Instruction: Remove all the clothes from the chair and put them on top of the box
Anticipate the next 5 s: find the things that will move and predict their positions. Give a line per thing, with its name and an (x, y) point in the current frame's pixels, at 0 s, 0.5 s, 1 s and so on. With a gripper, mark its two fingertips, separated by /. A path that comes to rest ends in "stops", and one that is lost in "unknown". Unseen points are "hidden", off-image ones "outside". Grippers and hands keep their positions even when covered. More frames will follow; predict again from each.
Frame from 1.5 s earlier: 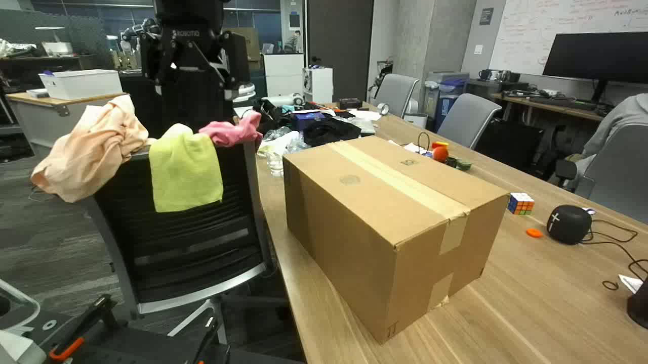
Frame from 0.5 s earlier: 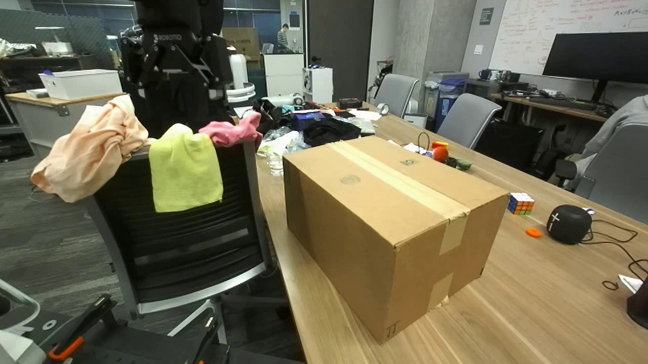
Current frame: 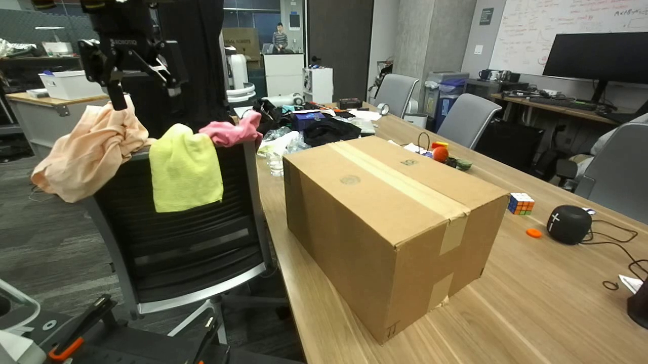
peach cloth: (91, 150) (91, 150) (91, 150) (91, 150) (91, 150) (91, 150) (91, 150) (91, 150) (92, 150) (99, 134) (113, 102)
gripper: (174, 111)/(126, 111) (142, 120)/(100, 117) (100, 130)/(57, 129) (93, 126)/(49, 122) (95, 130)/(52, 127) (75, 140)/(29, 139) (88, 134)/(45, 136) (107, 130)/(70, 139) (106, 143)/(87, 148) (101, 127)/(99, 127) (105, 53)/(102, 54)

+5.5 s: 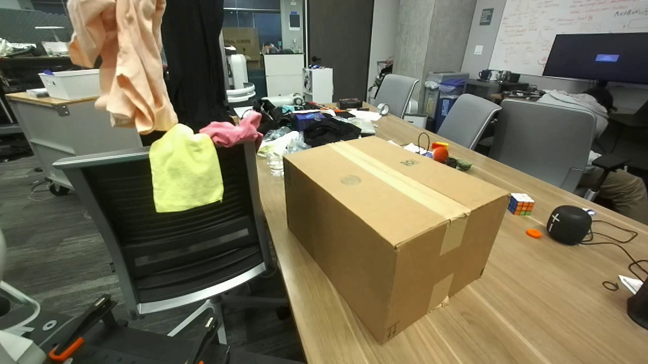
peach cloth: (126, 56) (161, 36) (260, 49) (307, 95) (353, 141) (384, 172) stops
gripper: outside outside outside outside outside outside outside/(281, 11) (234, 28)/(201, 45) (197, 69)/(159, 83) (180, 100)/(139, 112) (172, 115)/(135, 124)

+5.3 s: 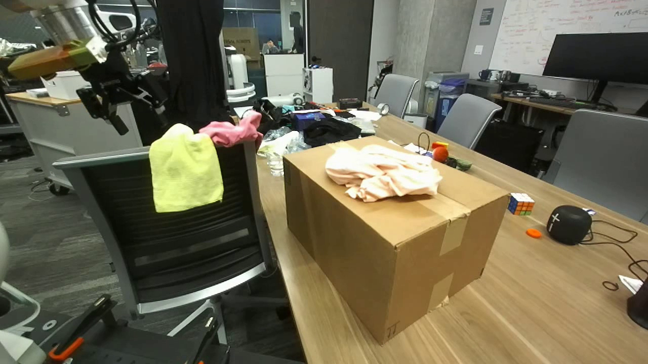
yellow cloth: (185, 170) (185, 170) (185, 170) (185, 170) (185, 170) (185, 170) (183, 163) (180, 152) (176, 142) (163, 81) (209, 58)
gripper: (164, 124)/(127, 132) (154, 125)/(119, 133) (169, 121)/(138, 131) (177, 131)/(149, 140) (181, 128)/(154, 137) (192, 126)/(167, 135) (199, 132)/(182, 139) (194, 132)/(190, 133) (181, 105)/(178, 106) (162, 40)/(158, 41) (207, 12)/(203, 14)

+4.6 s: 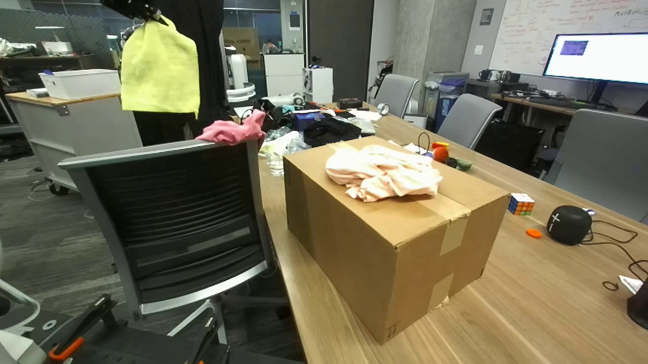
yellow cloth: (160, 69) (221, 55) (283, 47) (336, 43) (350, 101) (346, 172) stops
gripper: (165, 29)/(161, 31) (222, 10)/(218, 12) (295, 2)/(291, 4) outside outside/(359, 1) outside/(336, 12) (286, 12)/(264, 35) (225, 54)/(195, 69) (196, 95)/(161, 109) (200, 107)/(169, 121) (221, 113)/(194, 127)

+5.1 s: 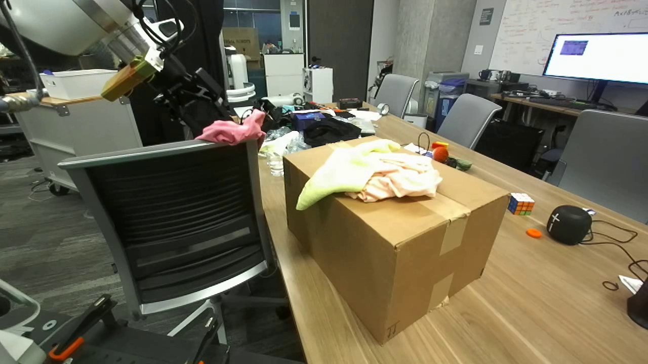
pink cloth: (234, 131) (234, 131) (234, 131) (235, 131) (238, 131) (237, 131) (220, 112) (222, 53) (273, 39) (334, 37) (388, 73)
gripper: (224, 115)/(198, 129) (225, 120)/(201, 132) (223, 121)/(199, 131) (224, 129)/(201, 137) (225, 131)/(210, 136) (221, 131)/(219, 132) (213, 103)/(211, 104) (210, 16)/(207, 17) outside outside outside

